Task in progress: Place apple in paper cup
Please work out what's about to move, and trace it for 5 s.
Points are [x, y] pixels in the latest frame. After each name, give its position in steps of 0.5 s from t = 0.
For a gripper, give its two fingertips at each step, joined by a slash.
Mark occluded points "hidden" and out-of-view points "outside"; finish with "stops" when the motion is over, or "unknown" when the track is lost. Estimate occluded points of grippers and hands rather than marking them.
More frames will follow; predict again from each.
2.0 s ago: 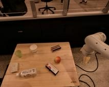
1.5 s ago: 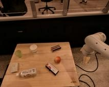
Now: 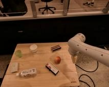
robot's right gripper: [74, 62]/[69, 50] [71, 61]/[66, 50] [70, 61]/[64, 51] [69, 61]/[62, 52] [68, 61]/[60, 53] [67, 61]/[59, 53] [66, 62]/[57, 54] [65, 62]/[56, 55] [64, 62]/[55, 56] [63, 62]/[55, 56] [62, 62]/[55, 57]

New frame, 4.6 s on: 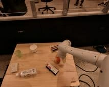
red apple: [58, 60] [59, 60] [59, 59] [58, 57] [56, 55] [53, 52] [49, 50] [46, 48] [45, 47] [43, 45] [41, 45]
robot's right gripper: [63, 62]/[55, 57] [61, 61]/[55, 57] [60, 60]/[57, 58] [58, 57]/[57, 56] [55, 54]/[54, 54] [52, 52]/[51, 51] [49, 49]/[48, 49] [46, 48]/[45, 47] [44, 46]/[43, 46] [42, 45]/[41, 44] [40, 44]/[39, 43]

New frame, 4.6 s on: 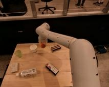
red apple: [43, 45] [41, 45] [39, 44] [37, 43] [36, 43] [35, 43] [35, 43] [35, 43] [33, 43] stops
robot's right gripper: [42, 44]/[41, 44] [39, 44]/[38, 43] [37, 43]/[36, 43] [36, 43]/[35, 42] [35, 43]/[34, 42] [34, 43]/[33, 42] [34, 43]/[32, 42] [34, 43]/[30, 42] [35, 43]/[28, 42] stops

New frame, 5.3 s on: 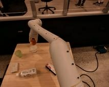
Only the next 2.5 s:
red apple: [33, 42] [33, 42] [33, 43] [34, 48] stops
robot's right gripper: [35, 42]/[28, 42] [36, 42]/[27, 41] [35, 42]/[27, 41] [36, 42]/[26, 41] stops

